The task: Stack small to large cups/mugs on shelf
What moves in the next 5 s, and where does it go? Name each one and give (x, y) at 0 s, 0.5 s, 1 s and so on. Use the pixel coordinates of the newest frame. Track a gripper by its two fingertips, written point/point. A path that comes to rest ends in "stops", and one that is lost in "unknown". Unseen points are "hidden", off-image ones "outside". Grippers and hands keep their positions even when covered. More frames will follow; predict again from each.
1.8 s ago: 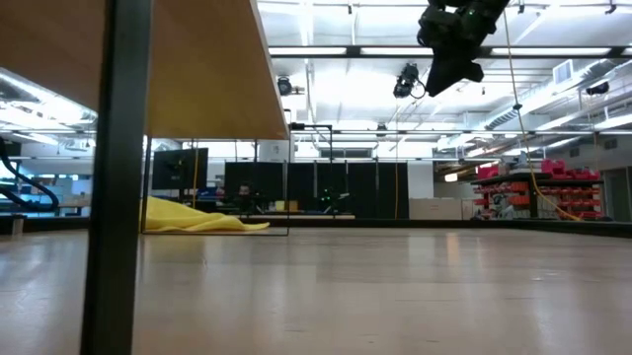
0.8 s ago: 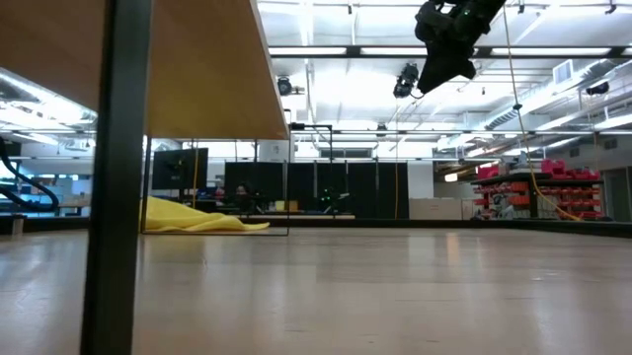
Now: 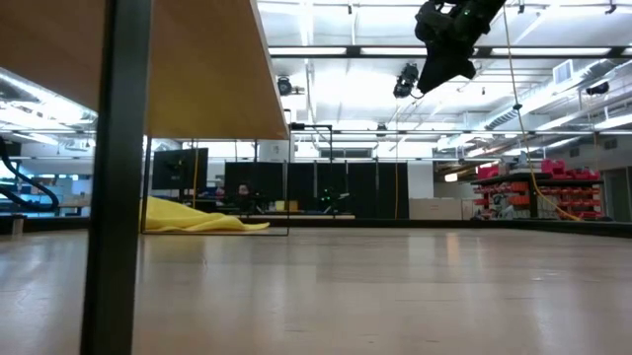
right gripper: (424, 95)/(418, 88) (424, 95)/(418, 88) (424, 95)/(418, 88) (424, 95)/(418, 88) (424, 95)/(418, 88) (424, 95)/(418, 88) (423, 94)/(417, 87) (421, 91)/(415, 85) (416, 86)/(411, 80) (409, 78)/(405, 75) outside

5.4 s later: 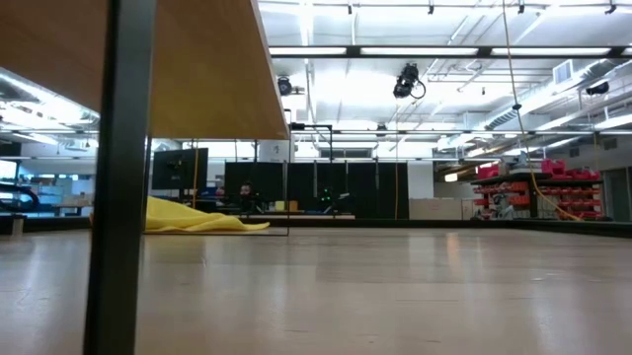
right gripper: outside outside outside outside (504, 1)/(500, 4) (503, 3)/(497, 10) (502, 6)/(496, 14) (502, 10)/(496, 18) (502, 10)/(496, 18) (502, 10)/(496, 18) (496, 33)/(491, 41)

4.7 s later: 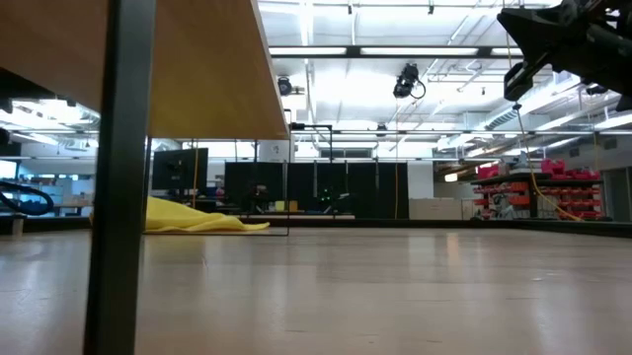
right gripper: (503, 9)/(497, 17) (492, 48)/(487, 57) (492, 27)/(487, 35) (485, 49)/(481, 55) (476, 76)/(475, 81) (469, 105)/(468, 110) stops

